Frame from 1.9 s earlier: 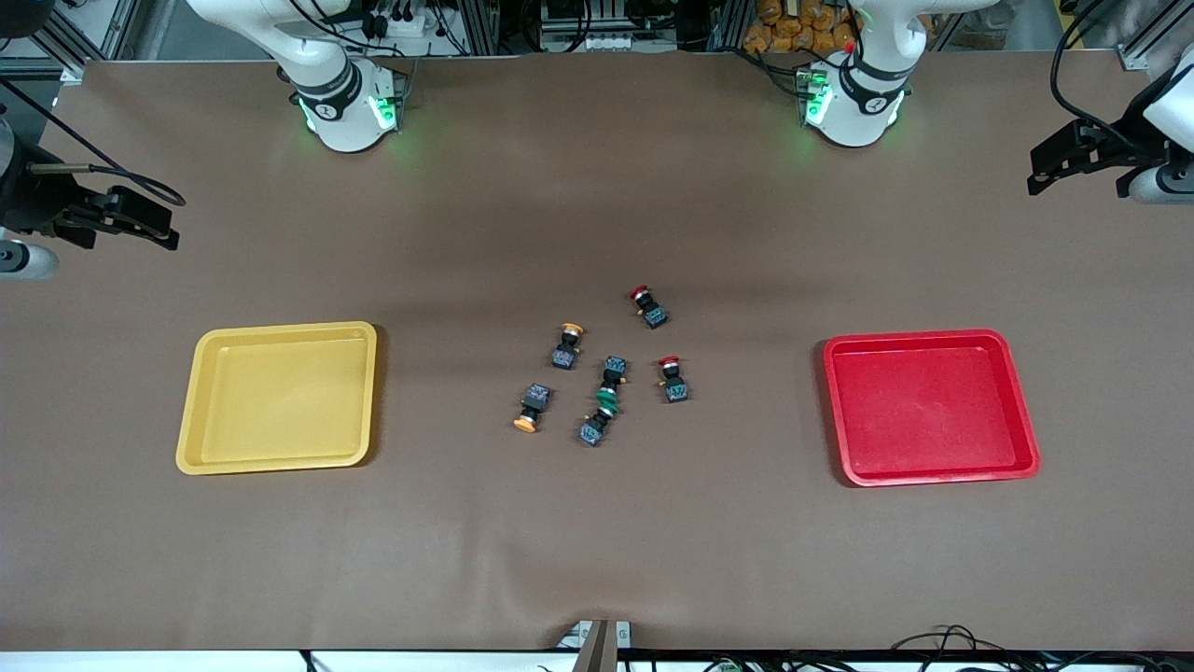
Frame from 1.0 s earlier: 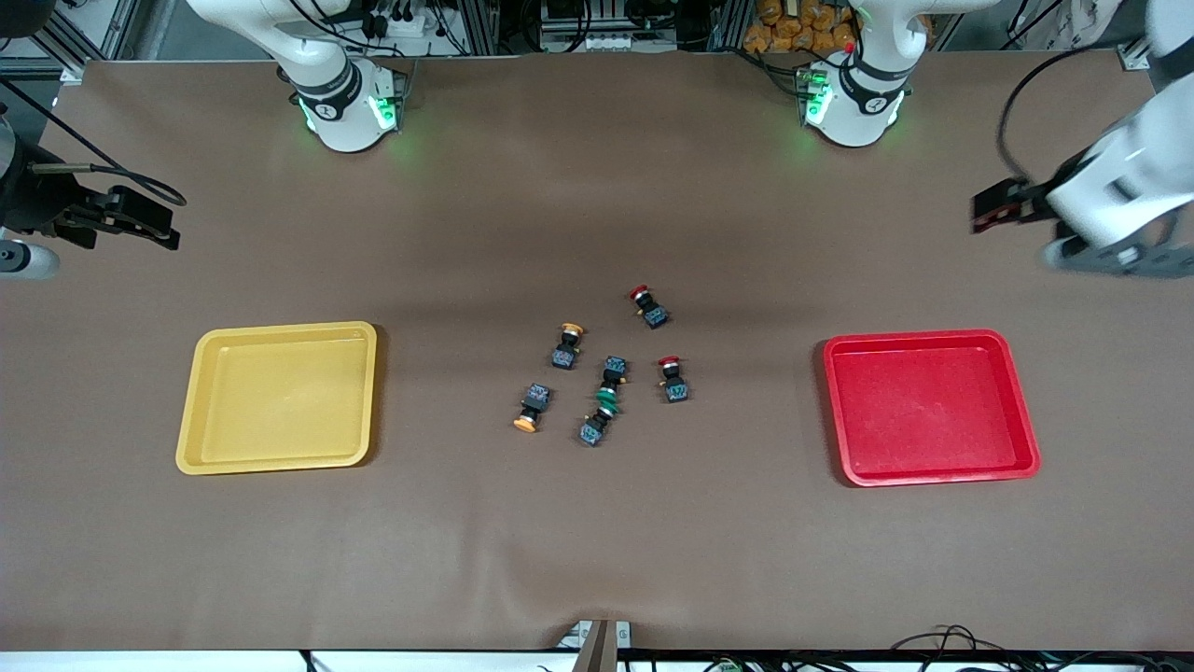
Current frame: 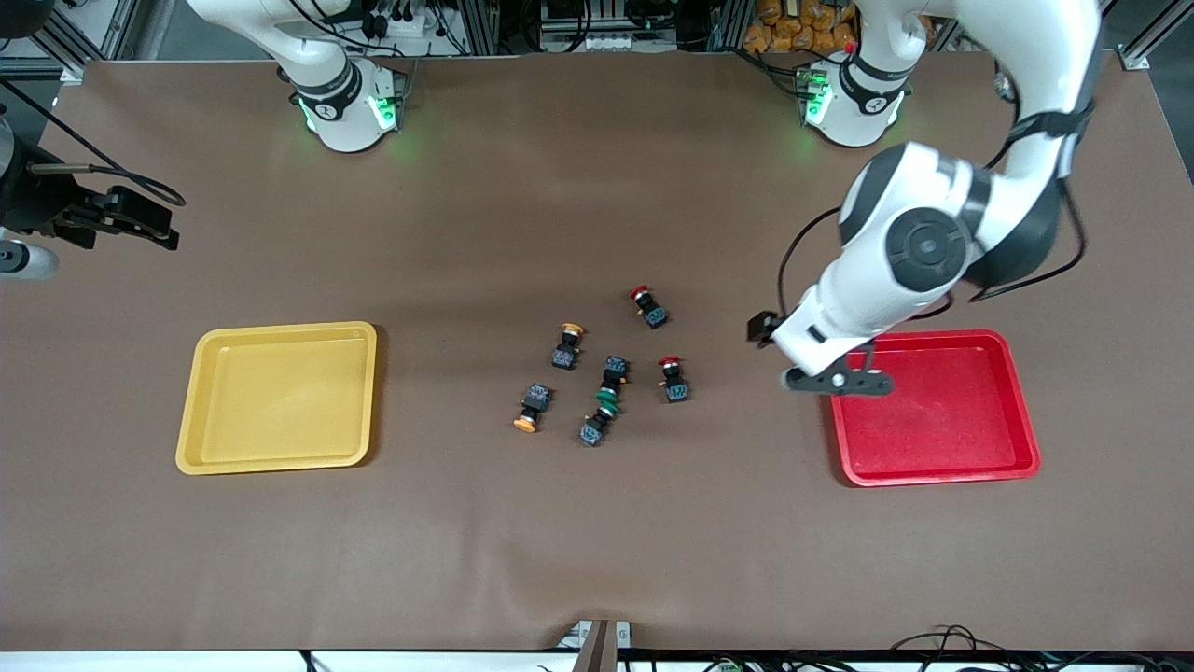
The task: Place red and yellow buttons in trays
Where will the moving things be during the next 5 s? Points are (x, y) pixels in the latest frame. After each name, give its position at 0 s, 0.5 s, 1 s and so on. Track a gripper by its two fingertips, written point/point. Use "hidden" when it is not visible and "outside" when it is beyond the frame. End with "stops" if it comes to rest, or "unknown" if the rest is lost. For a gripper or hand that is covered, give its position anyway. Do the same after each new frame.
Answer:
robot's left gripper: (762, 342)/(823, 346) (696, 375)/(753, 377) (665, 405)/(716, 402) (645, 400)/(694, 396) (650, 400)/(698, 395) (646, 395)/(691, 389) (658, 389)/(679, 386) (669, 389)/(691, 385) (731, 394)/(755, 390) (799, 383)/(824, 381) (851, 381)/(875, 382)
robot's right gripper: (99, 242)/(175, 242) (99, 240)/(175, 241) (100, 239)/(175, 240) (100, 239)/(175, 240) (99, 239)/(175, 240) (99, 239)/(175, 240) (101, 241)/(176, 242) (166, 283)/(236, 283) (294, 332)/(355, 342) (414, 346)/(465, 366) (471, 360)/(519, 377)

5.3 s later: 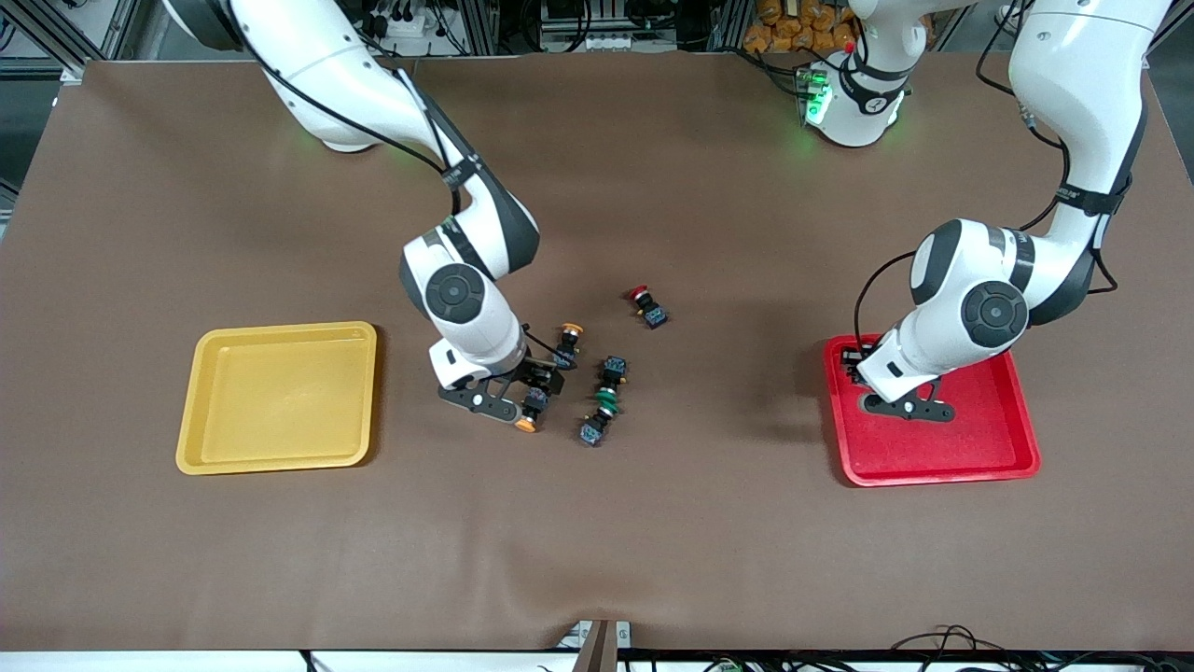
red push button: (862, 366) (881, 375) (877, 387) (879, 388) hidden (879, 388) stops
yellow push button: (532, 407) (532, 407) (532, 407) (521, 407) (452, 405) (356, 394) (324, 396) stops
robot's left gripper: (850, 372)/(873, 374) (876, 380)/(898, 385) (867, 387)/(888, 394) (860, 387)/(905, 402) (825, 385)/(876, 398) (757, 364)/(809, 363) (672, 325)/(723, 316) (645, 321)/(691, 307) (639, 323)/(683, 306) (631, 321)/(672, 305) (642, 320)/(660, 312)
robot's right gripper: (501, 375)/(547, 390) (505, 392)/(550, 407) (518, 399)/(551, 410) (523, 408)/(543, 414) (443, 396)/(468, 400) (337, 386)/(362, 384) (313, 395)/(336, 391) (314, 399)/(336, 395) (307, 399)/(344, 393) (270, 386)/(323, 379) (215, 334)/(275, 325)

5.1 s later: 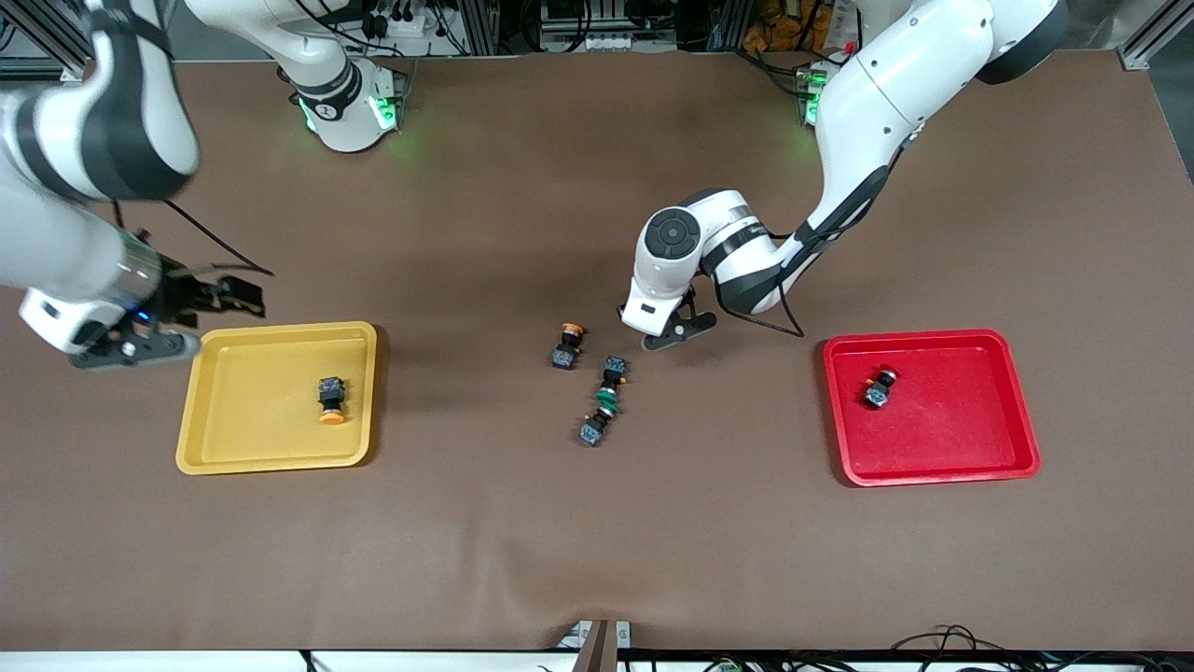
red push button: hidden hidden (785, 327) (851, 337) (922, 347) (943, 369) (935, 382) (928, 388) stops
yellow push button: (567, 345) (567, 345) (567, 345) (567, 345) (567, 345) (567, 345) (567, 345) hidden hidden (468, 355) (315, 348)
robot's left gripper: (642, 321)/(660, 314) (662, 328)/(683, 322) (759, 344)/(783, 342) (838, 356)/(862, 358) (908, 359)/(931, 365) (931, 376)/(952, 386) (925, 389)/(944, 400) (913, 384)/(958, 410) (919, 393)/(967, 421) (923, 395)/(973, 423) (930, 378)/(987, 410)
robot's right gripper: (198, 320)/(260, 311) (136, 274)/(207, 264) (155, 284)/(224, 278) (270, 308)/(334, 310) (395, 323)/(452, 333) (499, 327)/(548, 341) (533, 338)/(578, 352) (543, 347)/(580, 357) (548, 360)/(568, 365) (453, 361)/(477, 364) (311, 361)/(337, 358)

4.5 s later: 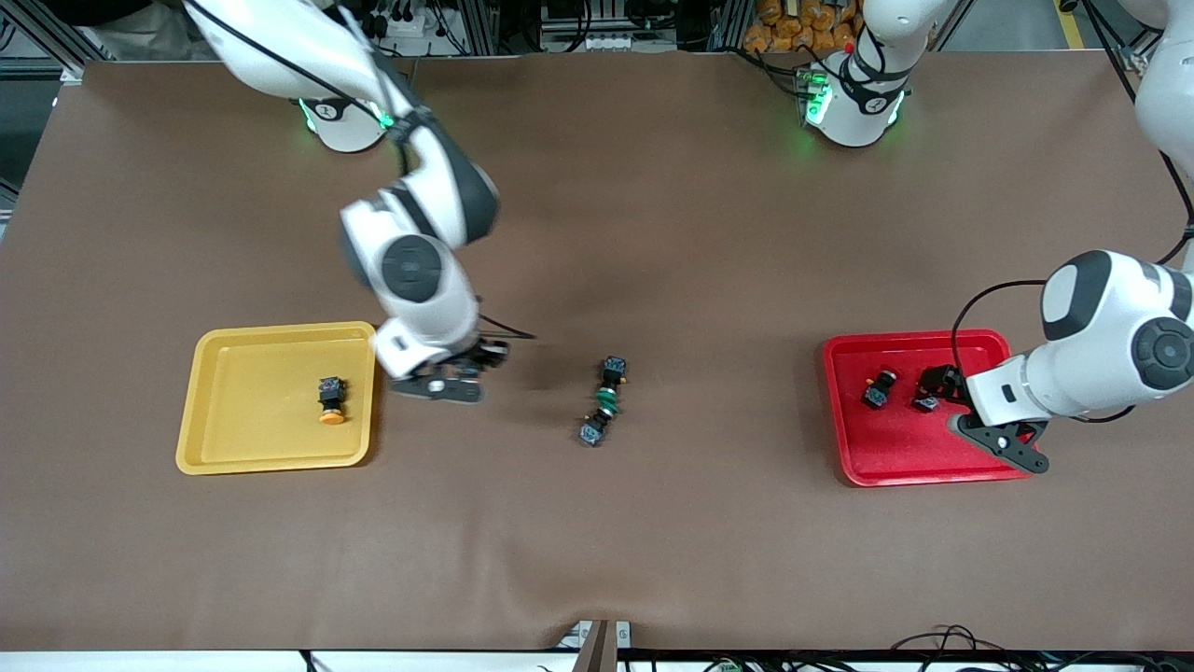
yellow push button: (470, 355) (317, 348) (236, 369) (267, 382) (287, 387) stops
robot's left gripper: (922, 395)/(972, 423) (930, 379)/(988, 410) (936, 327)/(1006, 353) (984, 271)/(1067, 287) (1042, 243)/(1122, 242) (1045, 217)/(1122, 210) (1026, 206)/(1105, 200) stops
robot's right gripper: (455, 361)/(479, 364) (313, 361)/(340, 358) (213, 385)/(239, 378) (260, 394)/(283, 388) (278, 393)/(301, 388) (260, 397)/(308, 385) (206, 360)/(260, 347) (128, 304)/(191, 289) (84, 255)/(155, 242) (100, 243)/(171, 235) (115, 241)/(187, 235)

